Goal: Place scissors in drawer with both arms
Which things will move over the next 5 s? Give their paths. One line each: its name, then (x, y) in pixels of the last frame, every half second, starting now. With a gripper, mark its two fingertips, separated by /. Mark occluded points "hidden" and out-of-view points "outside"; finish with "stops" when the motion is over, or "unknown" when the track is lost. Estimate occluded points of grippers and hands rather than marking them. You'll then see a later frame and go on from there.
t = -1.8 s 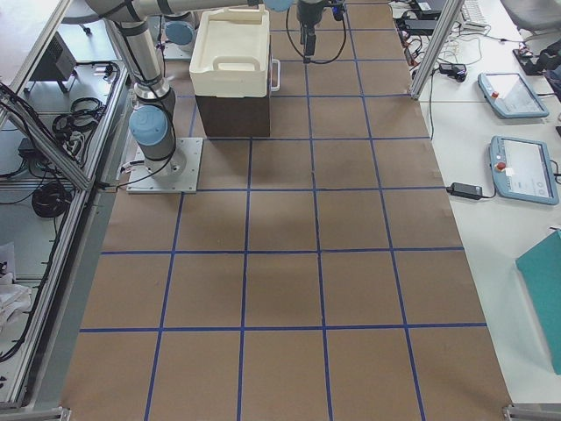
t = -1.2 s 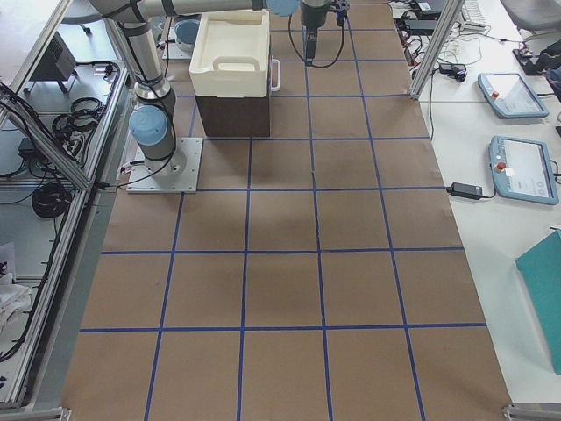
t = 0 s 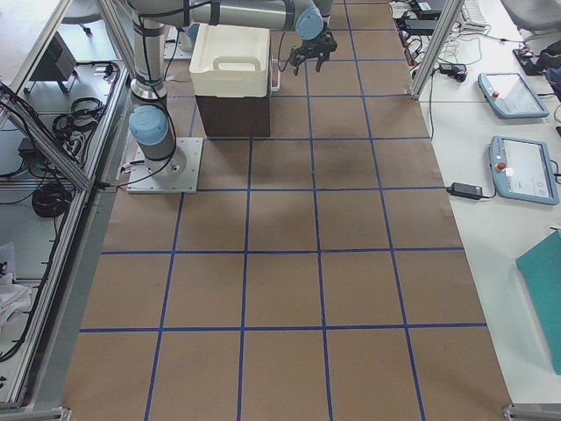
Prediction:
robot's left gripper: (332, 2)/(315, 2) (328, 9)/(313, 6) (326, 10)/(311, 8) (324, 13)/(309, 10) (325, 14)/(310, 12) (324, 15)/(311, 13) (321, 16)/(312, 15) (321, 14)/(314, 13) (323, 9)/(317, 8) outside outside
robot's right gripper: (316, 72)/(296, 75) (311, 74)/(290, 73) (307, 74)/(286, 71) (302, 77)/(281, 72) (297, 78)/(277, 72) (294, 80)/(274, 73) (293, 82)/(274, 74) (293, 82)/(273, 75) (292, 84)/(273, 77) (293, 86)/(274, 79) (301, 84)/(282, 79)

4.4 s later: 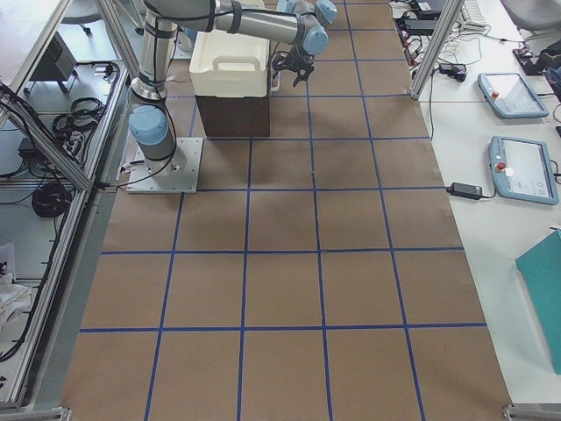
wooden drawer with white handle: (251, 77) (256, 77) (261, 77) (266, 77) (271, 77) (276, 77) (280, 78) (285, 79) (287, 79) stops
robot's left gripper: (325, 1)/(318, 1) outside outside outside outside outside stops
robot's right gripper: (292, 86)/(274, 79) (300, 84)/(281, 79) (305, 81)/(286, 79) (310, 79)/(291, 79) (316, 78)/(297, 79) (321, 77)/(302, 78) (324, 77)/(305, 78) (329, 77)/(310, 79) (332, 77)/(313, 80) stops

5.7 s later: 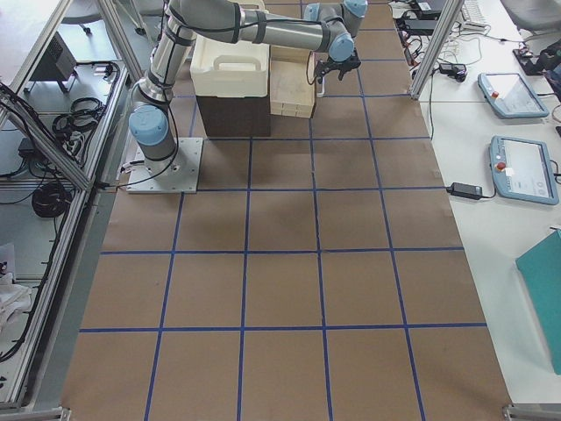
orange-handled scissors: hidden hidden hidden hidden hidden hidden hidden hidden (297, 51) (294, 59) (293, 64)
robot's left gripper: outside outside outside outside outside (297, 16)/(288, 15) (302, 31)/(293, 30) (302, 45)/(293, 44) (301, 55)/(292, 54) (299, 63)/(290, 62) (298, 68)/(289, 66)
robot's right gripper: (339, 80)/(320, 83) (339, 81)/(320, 84) (339, 80)/(320, 82) (340, 66)/(321, 71) (345, 58)/(328, 68) (349, 56)/(338, 70) (342, 50)/(337, 66) (331, 42)/(329, 59) (324, 40)/(322, 58) stops

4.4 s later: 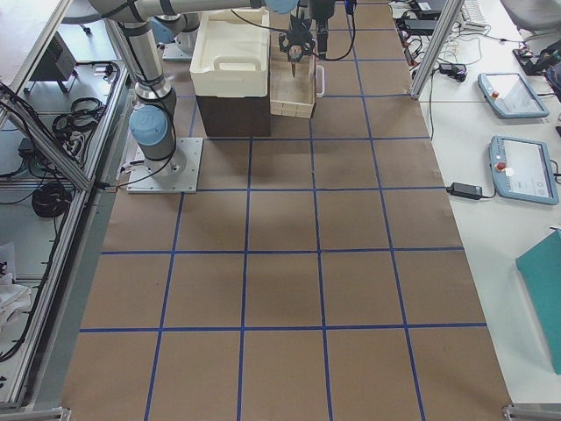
orange-handled scissors: (295, 59) (294, 63) (293, 68) (293, 72) (292, 73) stops
robot's left gripper: (299, 62)/(290, 61) (298, 67)/(289, 66) (297, 71)/(288, 70) (298, 75)/(289, 74) (297, 77)/(288, 76) (300, 75)/(284, 73) (306, 53)/(285, 52) (316, 2)/(295, 6) outside outside outside
robot's right gripper: (322, 41)/(322, 59) (321, 41)/(321, 59) (320, 42)/(321, 60) (318, 43)/(318, 61) (314, 45)/(314, 63) (312, 47)/(312, 64) (311, 48)/(311, 65) (310, 51)/(309, 68) stops

